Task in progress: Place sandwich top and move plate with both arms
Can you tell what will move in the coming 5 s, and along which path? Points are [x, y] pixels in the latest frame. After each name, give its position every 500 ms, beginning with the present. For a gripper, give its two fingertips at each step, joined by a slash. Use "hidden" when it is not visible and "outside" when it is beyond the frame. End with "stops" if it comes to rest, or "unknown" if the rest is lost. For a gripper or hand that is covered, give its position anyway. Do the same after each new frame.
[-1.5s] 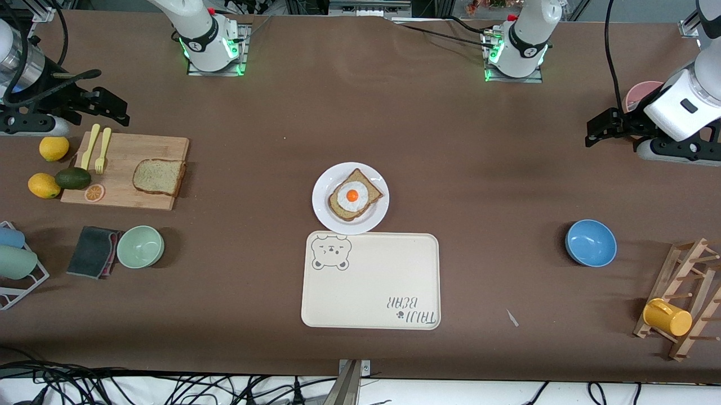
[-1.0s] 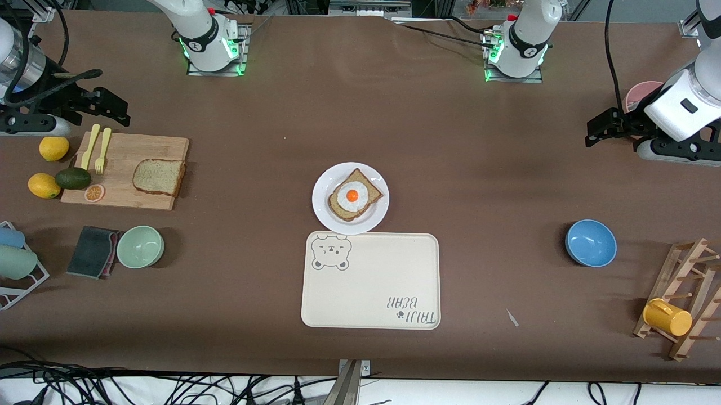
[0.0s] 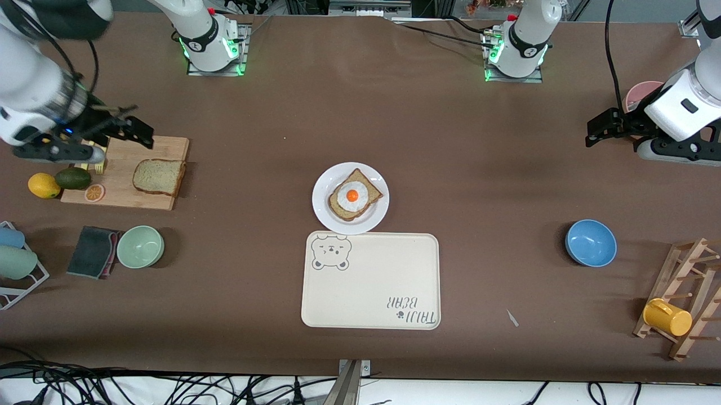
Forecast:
plain bread slice: [159, 177] [159, 177] [159, 177] [158, 177] [155, 177] [179, 177] [203, 177] [227, 177] [311, 185] [347, 182] [348, 187]
robot's right gripper: [107, 143]/[149, 145] [139, 169]/[177, 168] [152, 174]/[187, 176] [158, 175]/[188, 180] [160, 175]/[178, 178] [168, 176]/[169, 176] [170, 174]/[171, 174] [241, 164]/[242, 164] [324, 167]/[324, 167] [358, 161]/[359, 161] [356, 170]/[357, 170]

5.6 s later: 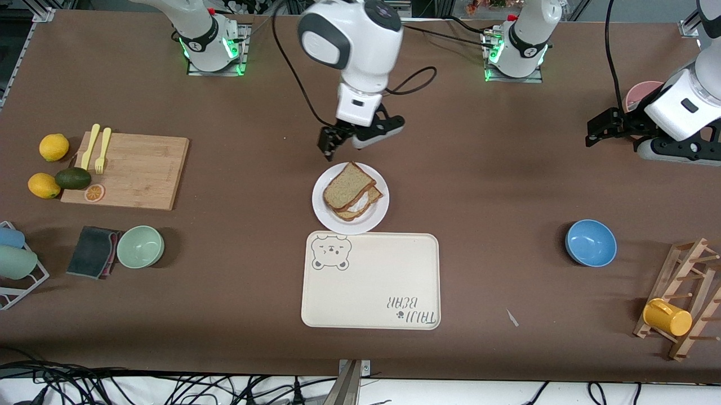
robot's left gripper: [587, 142]/[631, 147] [587, 142]/[631, 147] [581, 140]/[625, 146] [547, 143]/[586, 151] [489, 164]/[516, 171] [448, 193]/[467, 200] [396, 206]/[412, 211] [383, 207]/[395, 213] [381, 206]/[390, 213] [377, 208]/[384, 213] [375, 209]/[381, 214]
robot's right gripper: [330, 159]/[356, 149] [243, 151]/[285, 146] [139, 131]/[184, 137] [65, 128]/[108, 135] [58, 127]/[100, 133] [57, 132]/[100, 137] [53, 135]/[96, 141] [48, 136]/[91, 143] [28, 135]/[71, 143] [43, 136]/[87, 142] [66, 143]/[109, 148]

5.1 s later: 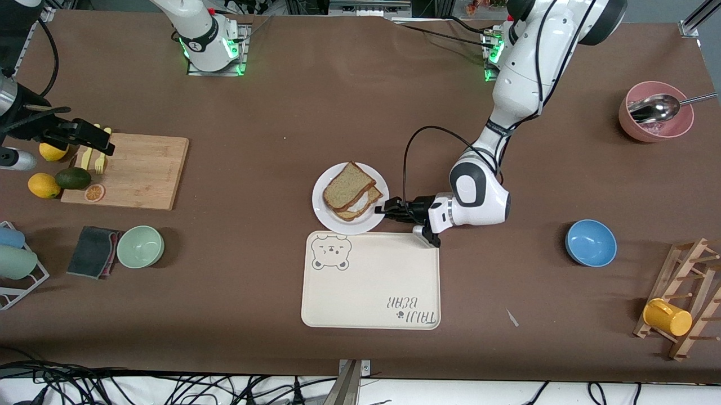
plain bread slice: [348, 187] [346, 190] [346, 192] [339, 192] [354, 222] [366, 256] [369, 269] stops
white plate: [350, 198] [350, 199] [349, 201] [344, 202] [358, 231] [372, 263] [376, 275] stops
bread slice with fried egg: [355, 196] [354, 197] [354, 199] [348, 200] [363, 228] [377, 260] [379, 272] stops
robot's left gripper: [374, 210]/[380, 214] [372, 210]/[373, 211] [372, 213]/[373, 213] [367, 212]/[368, 213] [385, 239]/[386, 240] [402, 272]/[402, 273] [403, 280]/[404, 281] [398, 278]/[400, 279] [395, 277]/[406, 282] [396, 276]/[413, 284] [415, 255]/[439, 267]
robot's right gripper: [68, 146]/[110, 150] [65, 146]/[107, 152] [66, 147]/[108, 153] [66, 147]/[108, 153] [65, 148]/[107, 153] [65, 148]/[107, 153] [64, 155]/[106, 160] [47, 161]/[92, 167] [48, 160]/[92, 167] [50, 161]/[95, 165] [53, 157]/[98, 161]

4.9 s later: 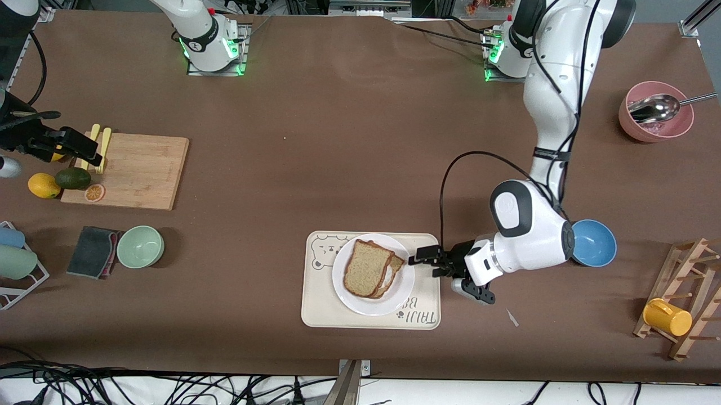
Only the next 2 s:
robot's left gripper: [409, 262]/[431, 273] [449, 234]/[479, 246] [507, 205]/[547, 215] [569, 157]/[616, 165] [596, 157]/[642, 161]

